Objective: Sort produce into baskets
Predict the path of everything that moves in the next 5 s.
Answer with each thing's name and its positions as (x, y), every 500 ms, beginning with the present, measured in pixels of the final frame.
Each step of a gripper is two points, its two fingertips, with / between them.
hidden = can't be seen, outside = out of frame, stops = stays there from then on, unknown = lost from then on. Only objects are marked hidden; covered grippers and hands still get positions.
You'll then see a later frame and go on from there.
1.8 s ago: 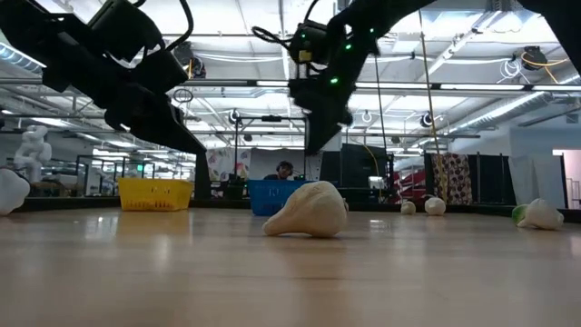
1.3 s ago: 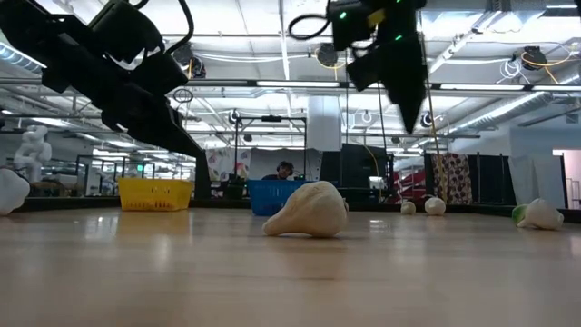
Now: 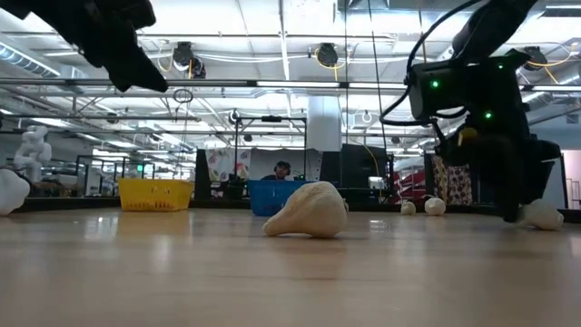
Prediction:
green brussels sprout: (523, 215) (521, 215) (492, 214) (336, 119) (298, 142) hidden hidden hidden hidden hidden hidden
pale brussels sprout: (408, 208) (408, 208) (408, 208) (408, 208) (408, 208) (408, 208) (408, 208) (408, 208) (407, 208) (400, 205) (368, 187)
robot's left gripper: (166, 90)/(164, 84) (167, 82)/(165, 77) (170, 86)/(168, 81) (179, 91)/(178, 87) (181, 97)/(179, 93) (204, 62)/(202, 59) (201, 66)/(199, 63) (193, 79)/(190, 76) (184, 92)/(183, 90) (198, 93)/(197, 93) (192, 95)/(192, 94)
robot's right gripper: (516, 223)/(535, 217) (513, 225)/(531, 221) (486, 219)/(491, 218) (331, 121)/(336, 124) (289, 140)/(295, 143) (291, 145)/(305, 148) (361, 165)/(377, 163) (382, 172)/(398, 170) (396, 207)/(414, 206) (398, 217)/(413, 216) (400, 214)/(409, 214)

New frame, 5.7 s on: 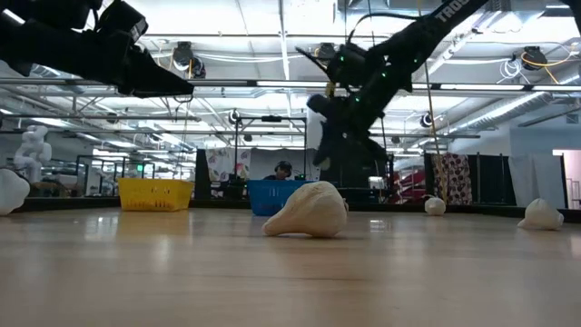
garlic bulb: hidden hidden hidden hidden hidden hidden hidden (280, 196) (199, 126) hidden hidden
robot's left gripper: (193, 89)/(193, 88) (193, 89)/(193, 88) (194, 86)/(193, 84) (201, 75)/(199, 70) (248, 107)/(247, 106) (309, 161)/(313, 170) (314, 211)/(319, 224) (305, 227)/(305, 232) (244, 146)/(238, 136) outside outside
robot's right gripper: (318, 167)/(325, 172) (307, 163)/(317, 170) (300, 157)/(313, 169) (297, 144)/(305, 162) (343, 166)/(352, 169) (358, 165)/(364, 164) (356, 164)/(363, 163) (356, 164)/(363, 163) (358, 166)/(364, 164) (365, 164)/(368, 164) (331, 143)/(338, 149)

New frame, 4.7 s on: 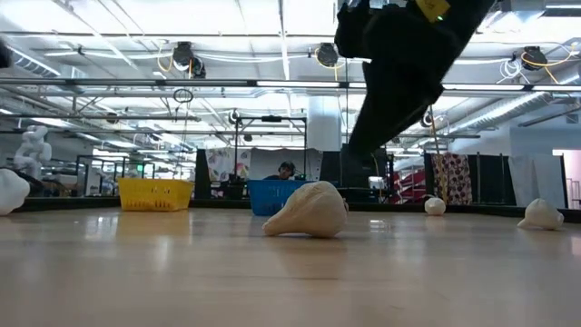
white garlic bulb: (9, 192) (9, 192) (9, 192) (9, 192) (9, 192) (9, 192) (11, 180) (12, 168) hidden hidden hidden
robot's left gripper: outside outside outside (35, 144)/outside (21, 187)/outside (10, 205)/outside outside (11, 201)/(7, 201) (45, 94)/(43, 93) outside outside
robot's right gripper: (353, 156)/(358, 159) (331, 145)/(338, 150) stops

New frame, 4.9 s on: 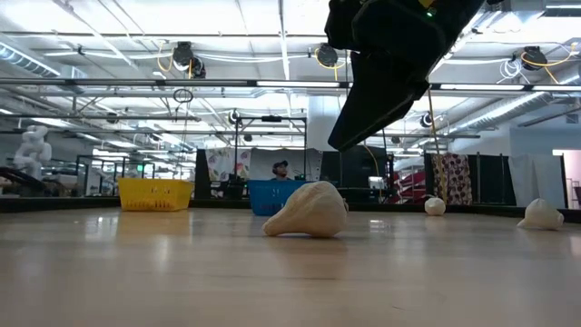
long-stemmed garlic bulb: (310, 211) (310, 211) (310, 211) (310, 211) (310, 211) (310, 211) (288, 169) hidden hidden hidden hidden
robot's left gripper: outside outside (79, 36)/(39, 23) (231, 133)/(221, 138) (279, 223)/(273, 238) (286, 230)/(282, 239) (268, 222)/(267, 223) outside outside outside outside
robot's right gripper: (333, 146)/(338, 150) (333, 146)/(338, 150) (333, 146)/(338, 150) (337, 149)/(341, 151) (366, 138)/(367, 142) (364, 122)/(366, 127) (365, 122)/(367, 127) (367, 125)/(369, 129) (363, 121)/(365, 127) stops

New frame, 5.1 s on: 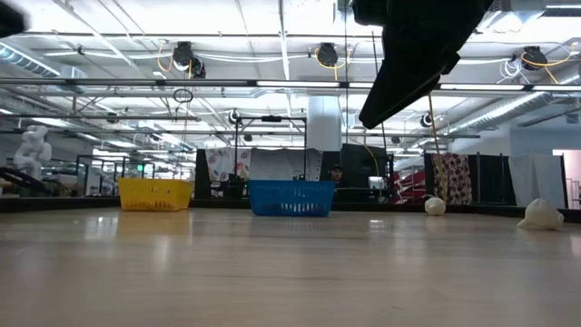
robot's left gripper: outside (238, 80)/(231, 74) (390, 126)/(398, 122) (442, 150)/(464, 149) (420, 185)/(445, 185) (425, 204)/(451, 203) (424, 203)/(450, 201) (426, 204)/(444, 203) (429, 204)/(440, 203) (433, 205)/(434, 205) (441, 186)/(441, 186)
robot's right gripper: (363, 122)/(366, 127) (385, 122)/(387, 116) (465, 71)/(472, 69) (493, 89)/(498, 88) (488, 82)/(493, 82) (478, 63)/(483, 65) (474, 57)/(478, 59) (473, 57)/(478, 59) (473, 57)/(478, 59) (473, 57)/(478, 59) (453, 70)/(468, 74)

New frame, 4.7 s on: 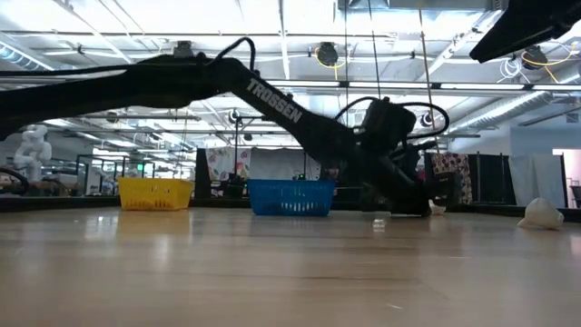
round garlic bulb: (435, 206) (435, 206) (435, 206) (439, 207) (446, 208) (453, 210) (459, 210) (466, 210) (463, 208) (453, 204) (444, 200)
robot's left gripper: (432, 210)/(432, 210) (439, 179)/(440, 179) (410, 205)/(410, 205) (416, 206)/(416, 206) (425, 204)/(426, 204) (440, 205)/(455, 211) (447, 212)/(480, 214) (447, 212)/(481, 214) (450, 215)/(484, 215) (449, 214)/(474, 213) (457, 218)/(473, 217)
robot's right gripper: (472, 57)/(477, 60) (455, 85)/(472, 86) (420, 93)/(434, 99) (417, 173)/(431, 174) (431, 216)/(442, 215) (435, 207)/(446, 206) (442, 187)/(454, 187) (441, 187)/(451, 187) (433, 186)/(443, 186) stops

